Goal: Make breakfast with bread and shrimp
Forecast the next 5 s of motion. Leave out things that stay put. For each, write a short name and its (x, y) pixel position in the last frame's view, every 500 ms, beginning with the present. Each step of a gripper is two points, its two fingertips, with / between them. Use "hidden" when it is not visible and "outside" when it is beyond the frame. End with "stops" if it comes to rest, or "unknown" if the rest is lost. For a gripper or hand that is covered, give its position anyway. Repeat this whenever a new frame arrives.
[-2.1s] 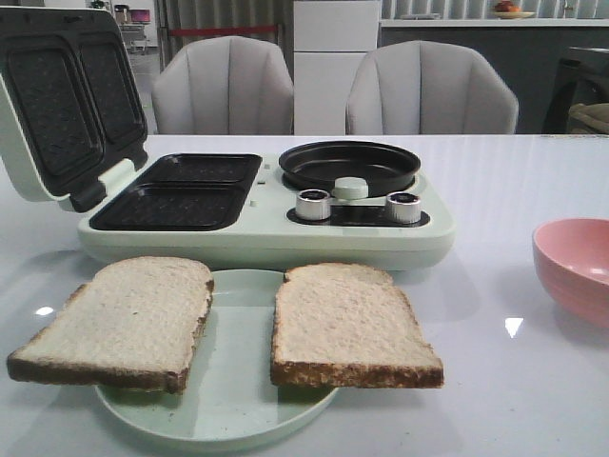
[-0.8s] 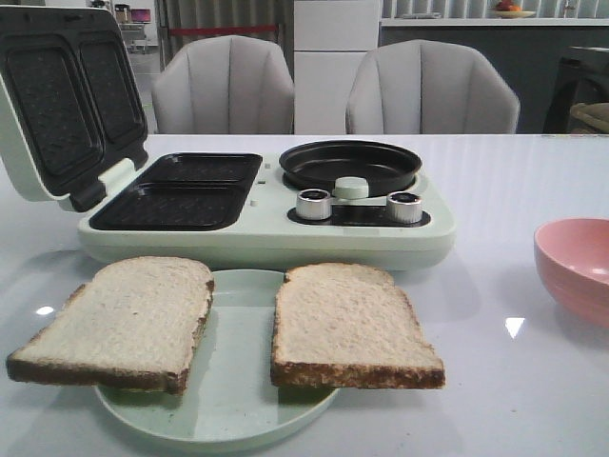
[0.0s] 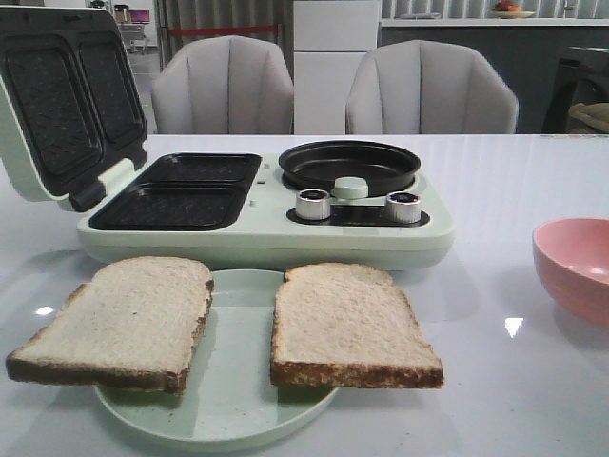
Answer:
pale bread slice: (119, 322) (119, 322) (119, 322) (119, 322) (119, 322) (123, 315) (131, 266) (153, 136) (178, 88) (190, 118) (193, 145)
robot's left gripper: outside outside outside outside (69, 287)/(61, 387) (80, 303)/(79, 360) (63, 284)/(64, 313) (34, 45)/(45, 76) (121, 32)/(131, 53) (163, 90)/(168, 106) (155, 101)/(165, 138)

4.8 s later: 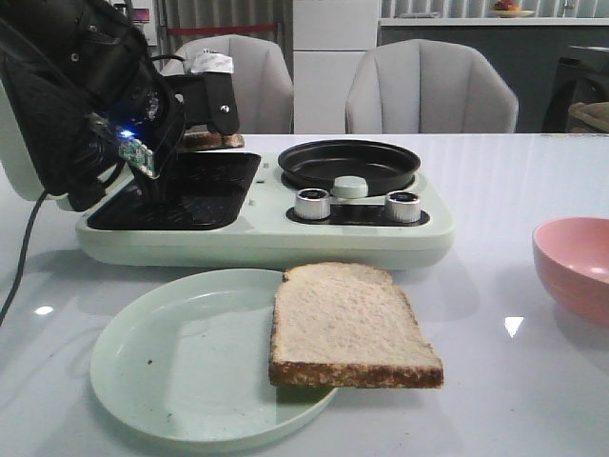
pale bread slice: (194, 142) (191, 151) (191, 158) stops
brown bread slice: (349, 326) (349, 326) (349, 326) (349, 326) (349, 326) (349, 326) (349, 326) (349, 326) (345, 317) (301, 225) (257, 133)
robot's left gripper: (160, 108)/(165, 128) (154, 95)/(165, 139) (149, 57)/(163, 111) (52, 65)/(108, 116) outside outside stops
robot's right gripper: outside outside outside outside outside outside (469, 290)/(541, 330) (389, 349)/(452, 388) (363, 338)/(417, 374) (373, 318)/(399, 335) (325, 118)/(347, 144)

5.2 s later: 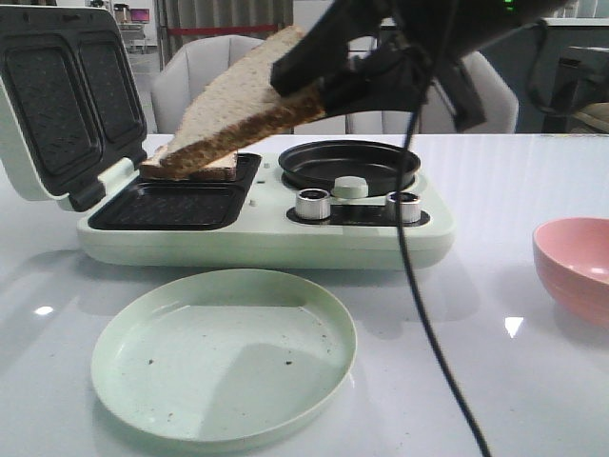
brown bread slice: (244, 105) (164, 143) (159, 183) (163, 188) stops
mint sandwich maker lid: (69, 105) (69, 105) (69, 105) (69, 105) (69, 105) (69, 105) (69, 105) (69, 105) (69, 105) (92, 117) (131, 138)
robot's left gripper: outside outside outside outside outside outside outside outside outside outside (8, 21)/(15, 12)
robot's right gripper: (267, 84)/(290, 110) (176, 129)/(194, 146) (203, 127)/(237, 156) outside outside outside stops

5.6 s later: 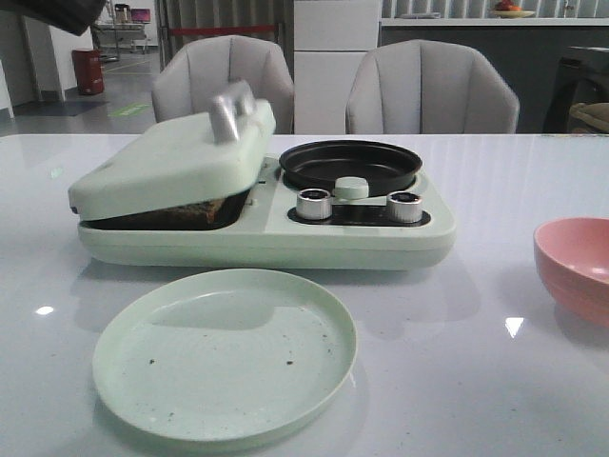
pink bowl: (582, 269) (582, 269) (582, 269) (582, 269) (582, 269) (582, 269) (582, 269) (579, 264) (548, 171) (475, 35) (404, 16)
shrimp: hidden hidden hidden hidden hidden hidden hidden hidden (553, 190) (462, 67) (393, 61)
shrimp: hidden hidden hidden hidden hidden hidden hidden hidden (565, 184) (476, 60) (405, 56)

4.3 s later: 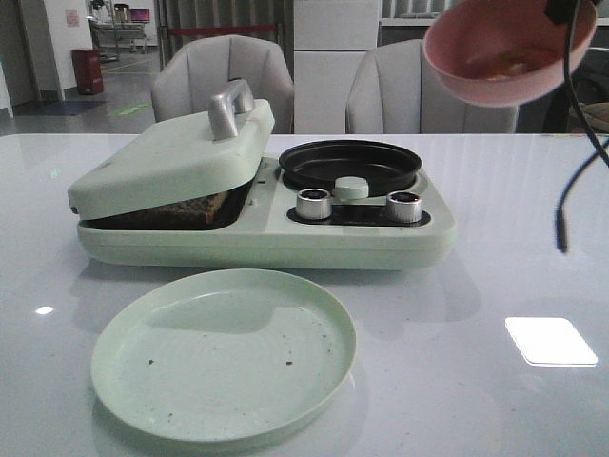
pink bowl: (509, 48) (427, 17) (393, 17) (385, 8) (386, 5) (381, 34) (377, 28) (373, 10) (365, 25) (370, 20) (517, 47)
shrimp: (497, 75) (413, 56) (381, 95) (359, 164) (354, 180) stops
shrimp: (511, 67) (427, 51) (396, 59) (385, 47) (385, 43) (375, 82) (370, 74) (368, 52) (350, 89) (333, 163) (330, 180)

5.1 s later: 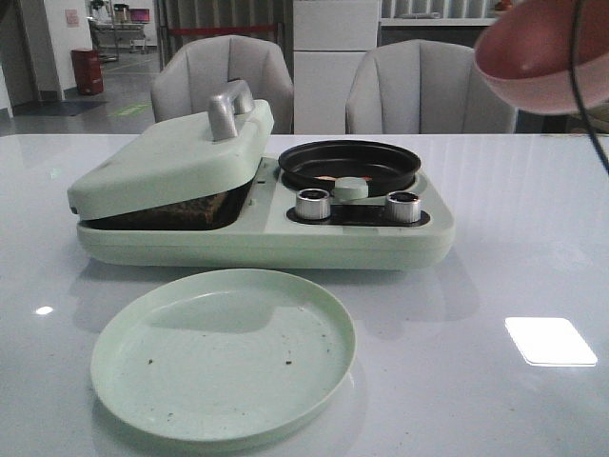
pink bowl: (554, 54) (586, 206) (590, 271) (586, 277) stops

